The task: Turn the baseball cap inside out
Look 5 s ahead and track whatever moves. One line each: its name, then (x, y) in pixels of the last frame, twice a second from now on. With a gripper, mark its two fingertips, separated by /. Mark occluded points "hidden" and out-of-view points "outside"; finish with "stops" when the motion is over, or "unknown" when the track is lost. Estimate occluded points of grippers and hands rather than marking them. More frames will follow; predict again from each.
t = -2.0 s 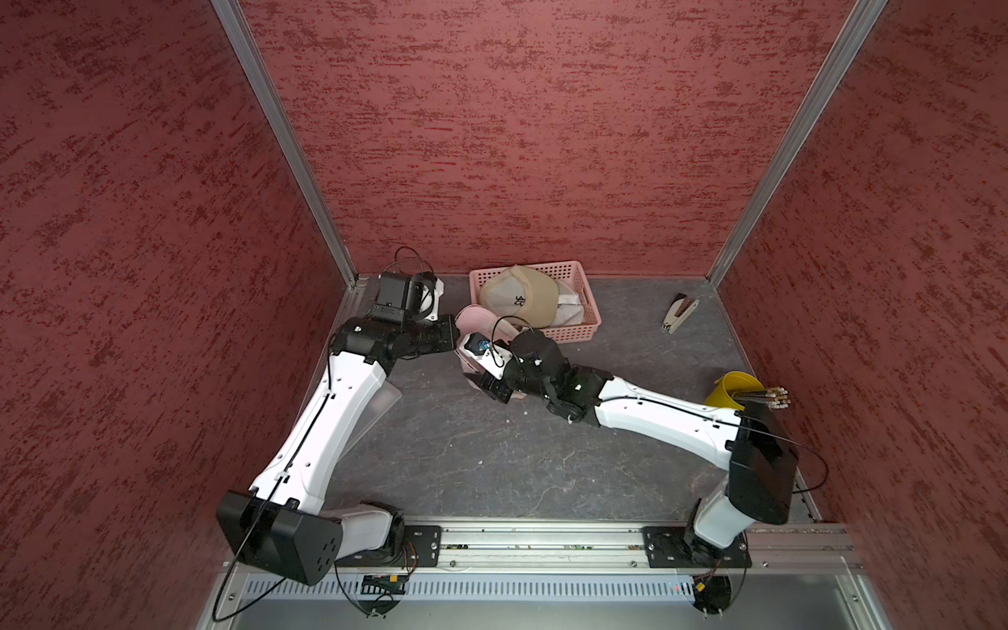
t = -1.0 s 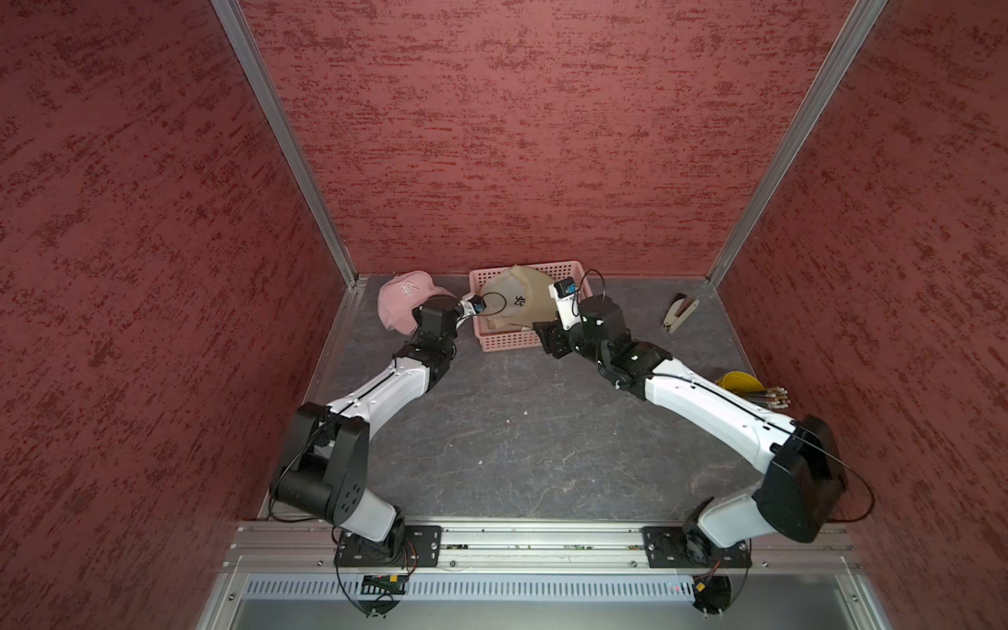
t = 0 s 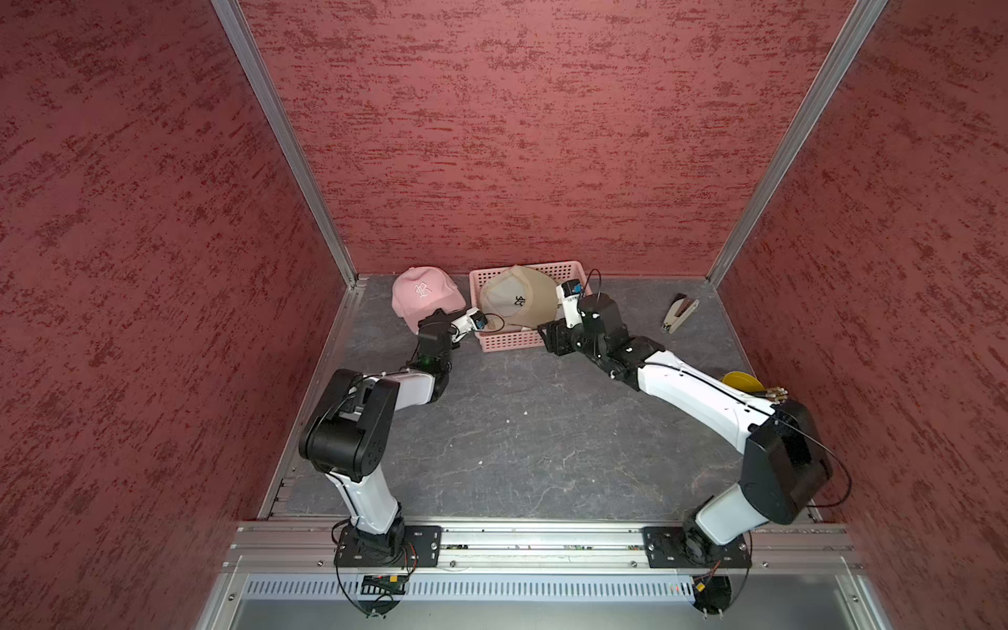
pink baseball cap: (427, 298) (432, 312) stops
tan baseball cap: (520, 296) (520, 296) (520, 296) (520, 296) (520, 296) (519, 296) (517, 296) (525, 303) (539, 316) stops
pink plastic basket: (534, 306) (534, 306) (534, 306) (534, 306) (534, 306) (534, 306) (534, 306) (541, 312) (554, 324) stops
white baseball cap: (553, 309) (553, 309) (553, 309) (553, 309) (553, 309) (553, 309) (553, 309) (559, 317) (568, 331) stops
robot's left gripper: (440, 309)/(442, 313) (446, 328)/(458, 348) (424, 296)/(457, 318) (443, 291)/(479, 299) (472, 318)/(509, 327) (471, 326)/(508, 336) (476, 328)/(513, 339) stops
robot's right gripper: (539, 328)/(560, 323) (534, 331)/(554, 326) (533, 310)/(555, 306) (545, 302)/(564, 300) (543, 296)/(561, 293) (540, 294)/(557, 292) (537, 290)/(559, 288) (544, 313)/(565, 314) (559, 347)/(581, 347) (566, 325)/(591, 325) (561, 313)/(584, 312)

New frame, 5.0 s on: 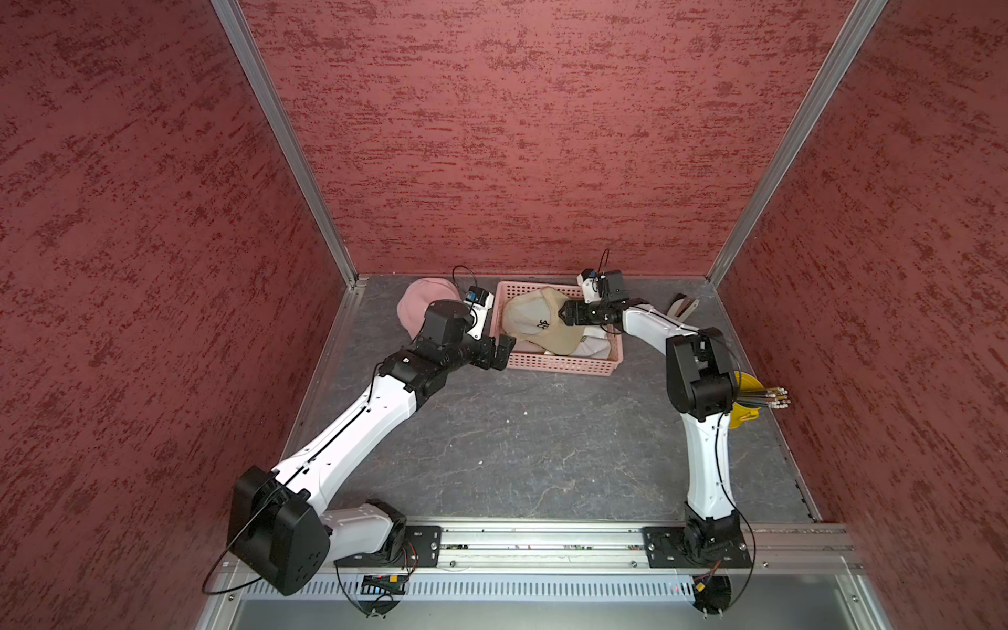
tan baseball cap: (543, 320) (542, 320) (545, 324) (545, 324) (544, 319) (542, 305) (539, 291) (542, 298) (542, 320) (521, 308) (507, 297)
robot's left gripper: (478, 329)/(515, 341) (478, 323)/(515, 335) (489, 326)/(525, 344) (484, 325)/(521, 343) (483, 325)/(521, 343) (488, 323)/(523, 341) (520, 321)/(549, 353) (534, 311)/(548, 342) (545, 330)/(545, 331) (500, 298)/(502, 299) (496, 302)/(498, 303)
robot's right gripper: (561, 313)/(584, 312) (566, 308)/(571, 307) (563, 300)/(577, 296) (568, 320)/(586, 319) (570, 322)/(579, 321) (571, 312)/(572, 312) (578, 287)/(579, 287) (580, 296)/(580, 296) (573, 312)/(574, 312) (583, 289)/(595, 293) (543, 316)/(562, 316)

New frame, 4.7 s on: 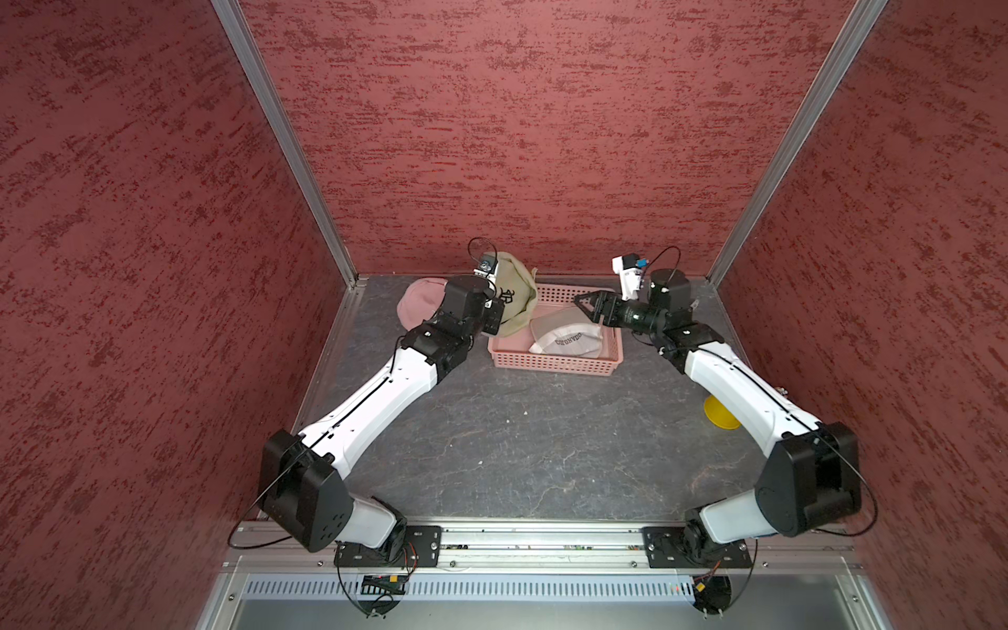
tan baseball cap: (507, 295) (507, 299) (506, 304) (502, 306) (484, 298) (485, 303) (498, 317) (488, 309) (496, 306) (508, 312) (516, 323)
robot's left gripper: (488, 295)/(490, 295) (500, 307)/(503, 307) (501, 308)/(503, 308) (484, 297)/(485, 297) (458, 290)/(460, 288) (464, 295)/(465, 293) (468, 316)/(469, 314) (457, 308)/(458, 306) (472, 304)/(473, 302) (481, 318)/(488, 306) (458, 284)/(482, 280)
robot's right gripper: (573, 300)/(588, 302) (544, 314)/(555, 314) (553, 314)/(559, 315) (543, 326)/(557, 325) (537, 338)/(557, 326) (511, 328)/(539, 312) (561, 293)/(580, 291) (526, 354)/(554, 334) (491, 340)/(516, 315) (500, 326)/(501, 325) (550, 301)/(551, 300)

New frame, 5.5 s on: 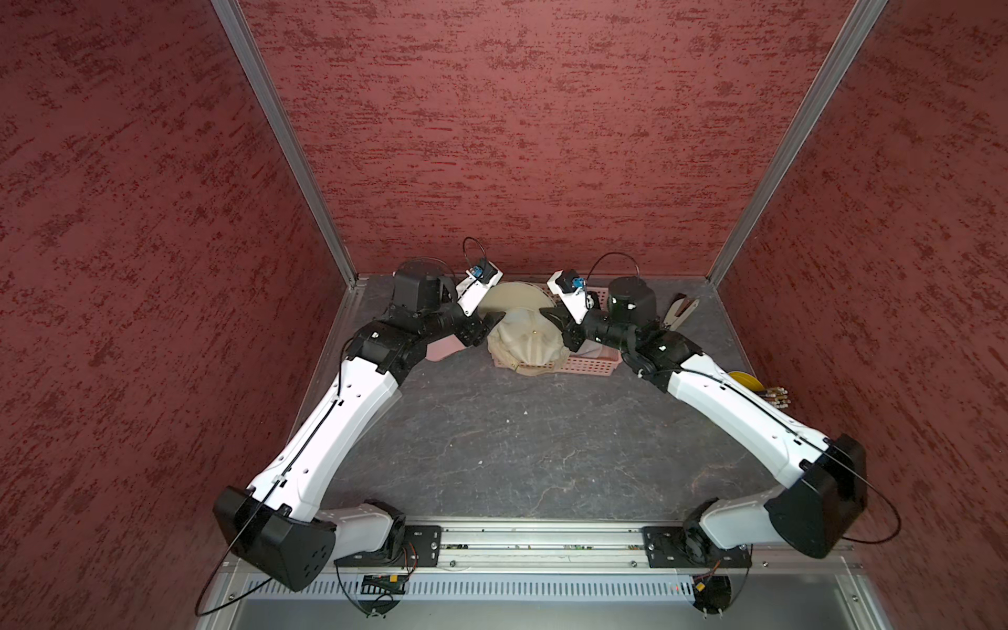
tan baseball cap: (523, 328) (521, 333) (523, 329) (533, 307) (531, 292) (525, 290) (526, 297) (530, 305) (539, 308) (531, 304) (524, 305)
robot's left gripper: (481, 291)/(503, 315) (497, 302)/(509, 319) (504, 316)/(506, 318) (492, 288)/(495, 289) (514, 284)/(516, 284) (493, 276)/(496, 277) (508, 293)/(510, 293) (506, 299)/(509, 299) (518, 307)/(521, 307) (502, 295)/(504, 295) (508, 295)/(511, 295)
robot's right gripper: (541, 310)/(542, 309) (533, 320)/(534, 319) (530, 314)/(542, 300) (557, 324)/(562, 320) (512, 323)/(516, 320) (526, 316)/(543, 304) (550, 285)/(553, 285) (535, 298)/(546, 296) (550, 276)/(558, 278) (523, 316)/(533, 313) (501, 321)/(501, 320)

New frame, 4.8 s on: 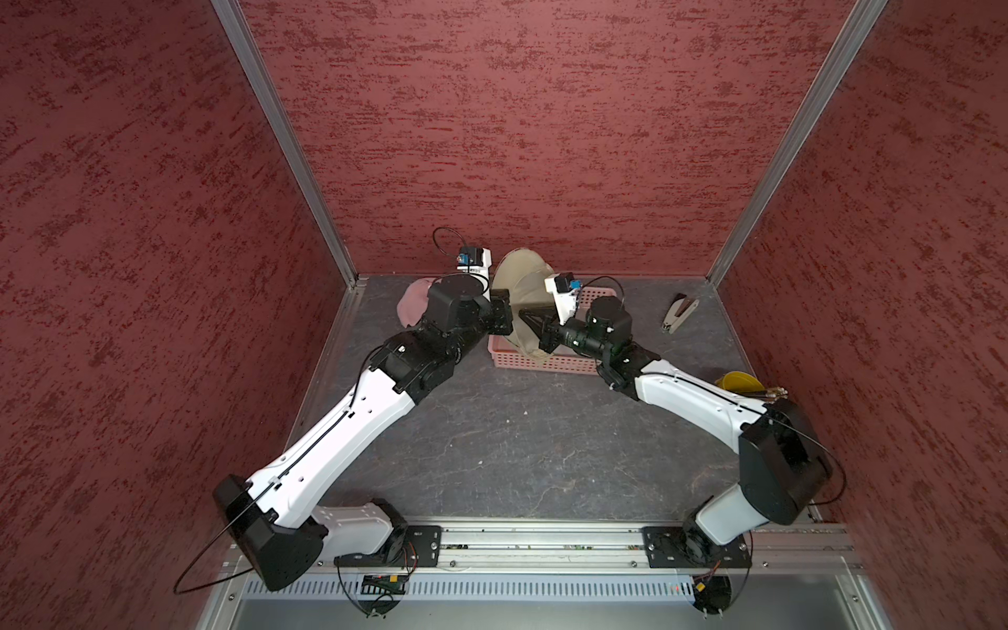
robot's right gripper: (519, 313)/(519, 313) (501, 354)/(501, 354) (515, 362)/(515, 361) (501, 308)/(501, 307) (489, 334)/(489, 334) (505, 300)/(505, 300) (529, 274)/(529, 274) (554, 279)/(554, 279) (511, 323)/(512, 322) (501, 344)/(501, 343) (505, 331)/(506, 329)

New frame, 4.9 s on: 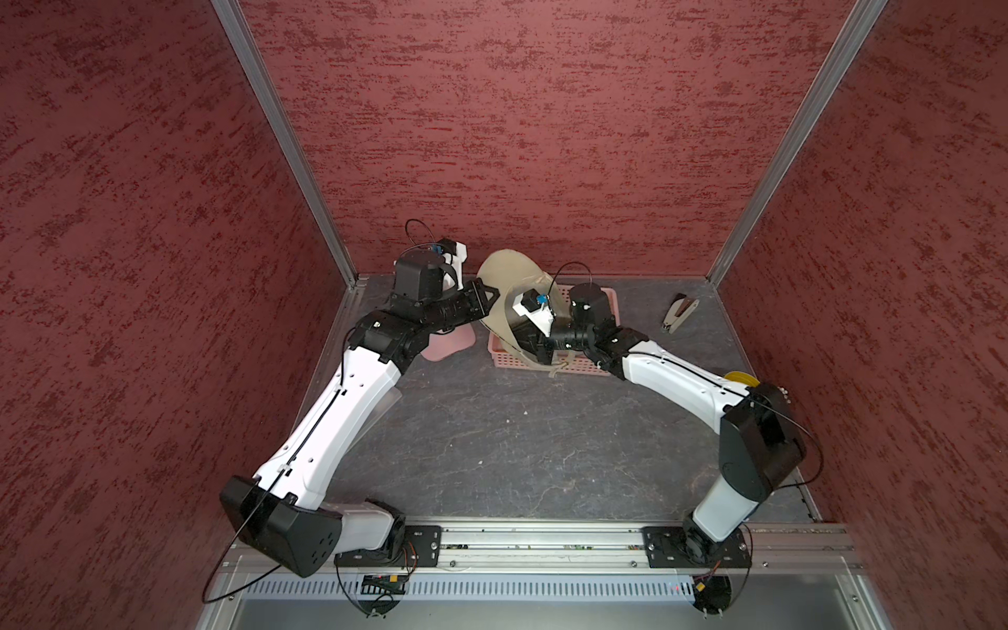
tan baseball cap: (520, 304) (510, 302) (521, 309) (519, 307) (510, 300) (507, 304) (493, 306) (470, 303) (487, 291) (492, 293) (495, 301)
robot's left gripper: (496, 294)/(498, 293) (488, 293)/(490, 292) (494, 294)/(496, 293) (497, 298)/(499, 298) (488, 294)/(490, 294) (490, 291)/(492, 291) (487, 291)/(490, 292) (483, 304)/(485, 305) (500, 307)/(501, 308) (512, 312)/(513, 314) (520, 310)/(541, 338)
robot's right gripper: (505, 338)/(506, 335) (506, 311)/(511, 306) (523, 296)/(535, 288) (527, 292)/(539, 288) (535, 301)/(549, 297) (514, 303)/(529, 298) (528, 289)/(548, 286) (541, 297)/(557, 304) (529, 293)/(541, 305) (524, 297)/(526, 301) (530, 300)/(531, 301)

